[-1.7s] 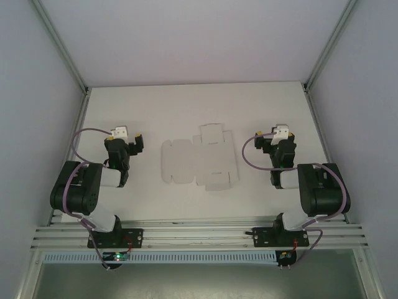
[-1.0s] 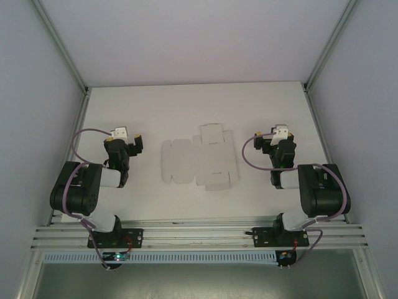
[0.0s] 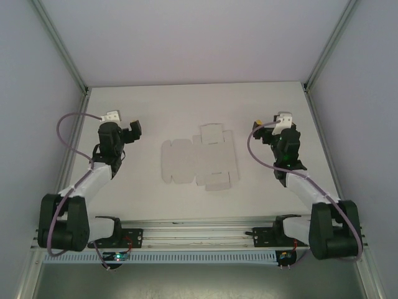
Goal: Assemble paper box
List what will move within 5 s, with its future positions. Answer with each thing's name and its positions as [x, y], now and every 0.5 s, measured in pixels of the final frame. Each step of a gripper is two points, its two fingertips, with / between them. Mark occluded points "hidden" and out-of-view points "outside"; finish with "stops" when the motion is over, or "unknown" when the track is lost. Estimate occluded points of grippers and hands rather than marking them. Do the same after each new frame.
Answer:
white paper box: [201, 159] [202, 157] [202, 156] [202, 154] [202, 147] [200, 135] [198, 136] [196, 139] [195, 150] [193, 161] [192, 167]
robot's left gripper: [114, 126]/[135, 122] [145, 148]/[164, 142] [155, 160]/[172, 152] [179, 157]/[188, 151] [184, 145]/[184, 145] [174, 136]/[174, 136] [169, 142]/[169, 142] [168, 142]/[168, 142] [145, 147]/[160, 142] [130, 154]/[150, 148] [150, 136]/[169, 133]
robot's right gripper: [259, 120]/[282, 120] [221, 145]/[230, 144] [225, 155]/[233, 155] [223, 153]/[231, 154] [225, 147]/[236, 148] [236, 144]/[247, 140] [233, 140]/[236, 138] [233, 139]/[234, 138] [230, 138]/[230, 138] [221, 142]/[221, 142] [216, 143]/[216, 143]

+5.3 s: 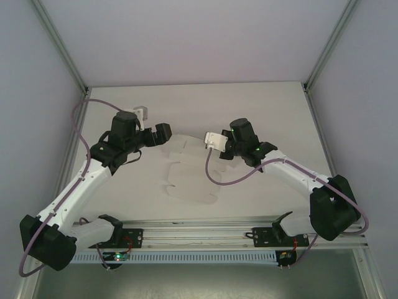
white paper box: [192, 168] [192, 168] [192, 169] [193, 171] [193, 167] [191, 158] [188, 148] [186, 150] [184, 146] stops
robot's left gripper: [150, 133]/[169, 130] [154, 131]/[174, 132] [172, 126]/[185, 143] [179, 137]/[183, 145] [186, 139]/[186, 139] [190, 123]/[190, 124] [192, 114]/[194, 114] [192, 120]/[197, 121] [169, 128]/[192, 130] [142, 136]/[160, 133] [155, 130]/[163, 130]
robot's right gripper: [213, 140]/[213, 140] [212, 140]/[212, 140] [211, 142]/[211, 141] [210, 144]/[210, 143] [211, 141]/[211, 141] [211, 133]/[211, 133] [211, 126]/[211, 126] [209, 133]/[209, 133] [210, 128]/[210, 128] stops

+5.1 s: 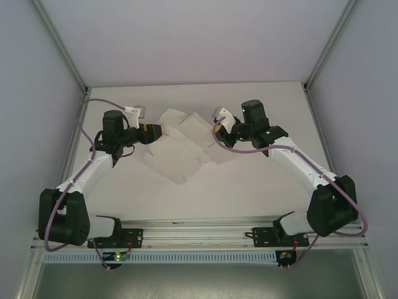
white paper box: [185, 144] [185, 145] [186, 146] [188, 148] [192, 152] [197, 157] [199, 161] [199, 167] [201, 170] [202, 166] [203, 167]
robot's left gripper: [156, 127]/[164, 128] [164, 127]/[167, 128] [165, 130]/[165, 130] [171, 139]/[171, 139] [176, 140]/[176, 140] [187, 148]/[187, 148] [185, 150]/[195, 155] [159, 157]/[182, 162] [135, 166]/[159, 162] [129, 166]/[151, 157] [142, 156]/[161, 151]
robot's right gripper: [211, 130]/[211, 130] [211, 131]/[211, 131] [215, 127]/[215, 127] [216, 123]/[216, 123] [214, 128]/[214, 127] [212, 136]/[212, 136] [214, 137]/[214, 137] [211, 138]/[211, 138] [206, 144]/[206, 144] stops

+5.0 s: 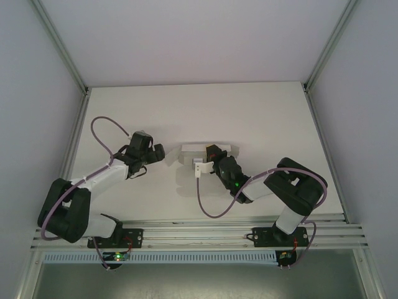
robot's left gripper: [141, 156]/[161, 151] [160, 155]/[175, 155] [168, 159]/[181, 162] [163, 161]/[176, 165] [170, 152]/[176, 153] [177, 158]/[177, 158] [178, 160]/[179, 159] [149, 159]/[170, 149] [154, 162]/[171, 158] [170, 164]/[183, 165] [177, 165]/[187, 169]

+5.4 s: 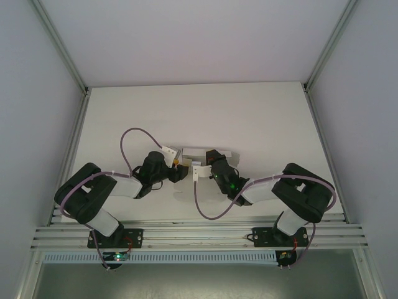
robot's left gripper: [180, 162]/[189, 167] [183, 159]/[192, 165] [188, 156]/[194, 161] [191, 151]/[193, 152] [188, 150]/[188, 150] [185, 151]/[187, 151] [185, 148]/[190, 149] [185, 147]/[186, 147] [185, 151]/[186, 151] [192, 146]/[193, 146] [180, 150]/[181, 150]
robot's right gripper: [208, 151]/[208, 151] [209, 151]/[209, 151] [210, 150]/[210, 150] [213, 148]/[213, 148] [211, 147]/[211, 147] [210, 147]/[210, 147] [211, 148]/[212, 148] [210, 147]/[210, 147] [209, 148]/[209, 146] [204, 165]/[211, 141] [228, 136]/[252, 123]

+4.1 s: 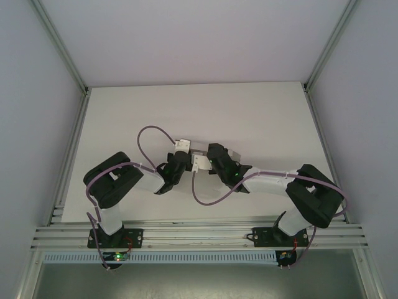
robot's left gripper: [186, 150]/[187, 150] [189, 147]/[191, 148] [180, 151]/[181, 151] [182, 154]/[183, 154] [185, 155]/[186, 155] [188, 153]/[189, 153] [178, 150]/[179, 150] [177, 151]/[178, 151] [177, 151]/[178, 151] [178, 153]/[179, 153] [174, 157]/[175, 157]
robot's right gripper: [209, 154]/[210, 145] [205, 163]/[216, 139] [232, 135]/[256, 124] [224, 147]/[244, 136] [215, 152]/[234, 142] [226, 143]/[248, 143] [244, 148]/[264, 151] [232, 149]/[251, 150] [223, 149]/[242, 147] [213, 148]/[232, 144] [207, 150]/[229, 145]

